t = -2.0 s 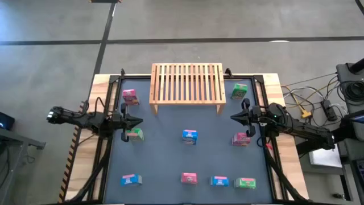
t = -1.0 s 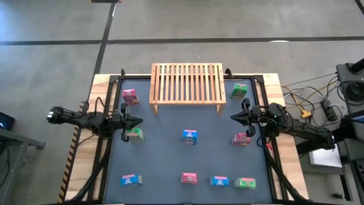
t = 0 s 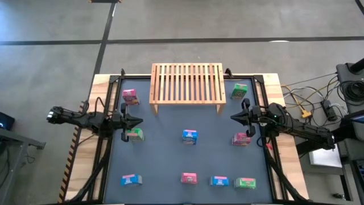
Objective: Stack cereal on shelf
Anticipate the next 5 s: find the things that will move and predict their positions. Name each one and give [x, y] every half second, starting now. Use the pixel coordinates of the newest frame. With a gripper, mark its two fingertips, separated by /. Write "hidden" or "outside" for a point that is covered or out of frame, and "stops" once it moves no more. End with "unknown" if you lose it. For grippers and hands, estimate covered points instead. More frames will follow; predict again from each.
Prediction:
robot's left gripper: [143, 120]/[143, 120] [143, 120]/[143, 120] [143, 120]/[143, 120] [143, 120]/[143, 120] [143, 120]/[143, 120] [143, 120]/[143, 120] [143, 120]/[143, 120] [143, 120]/[143, 120] [142, 120]/[142, 120] [134, 104]/[136, 110] [132, 102]/[136, 111]

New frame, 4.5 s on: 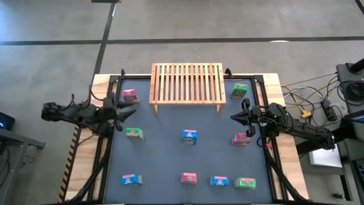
robot's left gripper: [134, 104]/[136, 110] [132, 102]/[136, 111] [124, 95]/[130, 105] [129, 97]/[134, 108] [131, 93]/[137, 104] [128, 88]/[133, 99] [129, 85]/[133, 96] [126, 86]/[129, 98] [124, 89]/[127, 99] [126, 91]/[128, 100] [127, 91]/[129, 97]

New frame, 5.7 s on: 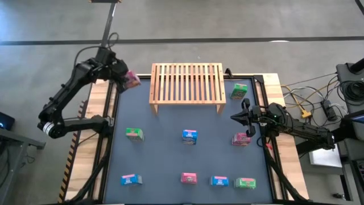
pink cereal box: [131, 79] [137, 72] [144, 65] [155, 59] [160, 60] [160, 63] stops
robot's left gripper: [126, 74]/[128, 80] [128, 68]/[130, 73] [138, 61]/[140, 65] [149, 54]/[150, 58] [157, 53]/[157, 58] [157, 57]/[157, 62] [158, 59]/[158, 64] [157, 58]/[157, 64] [159, 57]/[159, 64] [159, 55]/[160, 63] [151, 50]/[153, 59]

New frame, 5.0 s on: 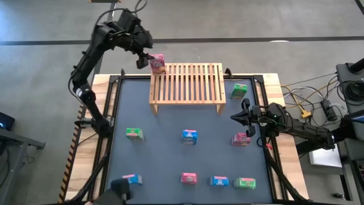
robot's left gripper: [151, 50]/[153, 59] [139, 66]/[141, 74] [137, 96]/[138, 105] [139, 110]/[138, 118] [148, 110]/[147, 119] [152, 109]/[151, 118] [156, 107]/[155, 117] [157, 109]/[156, 118] [156, 107]/[155, 117] [155, 109]/[154, 118] [151, 106]/[151, 116]
robot's right gripper: [229, 119]/[229, 119] [229, 119]/[229, 119] [229, 119]/[229, 119] [229, 119]/[229, 119] [229, 119]/[229, 119] [229, 119]/[229, 119] [231, 116]/[231, 116] [232, 106]/[232, 106] [232, 102]/[232, 102] [234, 109]/[234, 109] [239, 118]/[239, 117]

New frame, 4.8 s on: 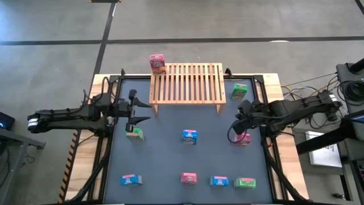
pink cereal box: [241, 139] [241, 139] [241, 139] [241, 139] [241, 139] [241, 139] [241, 140] [235, 135] [220, 114] [202, 102] [183, 96]
robot's left gripper: [152, 108]/[151, 117] [152, 107]/[151, 116] [154, 108]/[153, 117] [153, 108]/[152, 118] [153, 109]/[152, 118] [154, 109]/[153, 118] [154, 109]/[153, 118] [154, 109]/[153, 118] [154, 108]/[153, 117] [150, 103]/[150, 112] [151, 98]/[152, 110]
robot's right gripper: [236, 117]/[236, 117] [238, 121]/[241, 118] [236, 134]/[239, 125] [241, 145]/[242, 136] [240, 143]/[242, 134] [241, 143]/[243, 133] [242, 142]/[243, 136] [238, 137]/[239, 132] [227, 117]/[228, 111] [204, 99]/[204, 93] [183, 96]/[183, 91]

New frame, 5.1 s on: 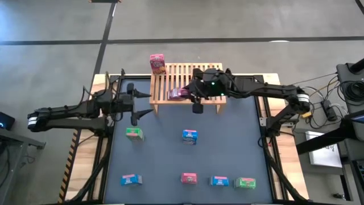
pink cereal box: [179, 95] [176, 98] [175, 97] [173, 94] [170, 92] [164, 89] [157, 83] [158, 80] [159, 78] stops
robot's left gripper: [152, 97]/[154, 109] [164, 92]/[166, 106] [169, 94]/[171, 106] [169, 95]/[170, 102] [168, 96]/[169, 102] [155, 87]/[157, 93] [151, 83]/[152, 88] [153, 79]/[154, 84] [154, 78]/[155, 82] stops
robot's right gripper: [181, 96]/[181, 91] [178, 98]/[178, 93] [179, 99]/[178, 94] [179, 99]/[178, 94] [178, 104]/[178, 95] [190, 100]/[189, 89] [197, 108]/[196, 98] [204, 110]/[203, 101] stops

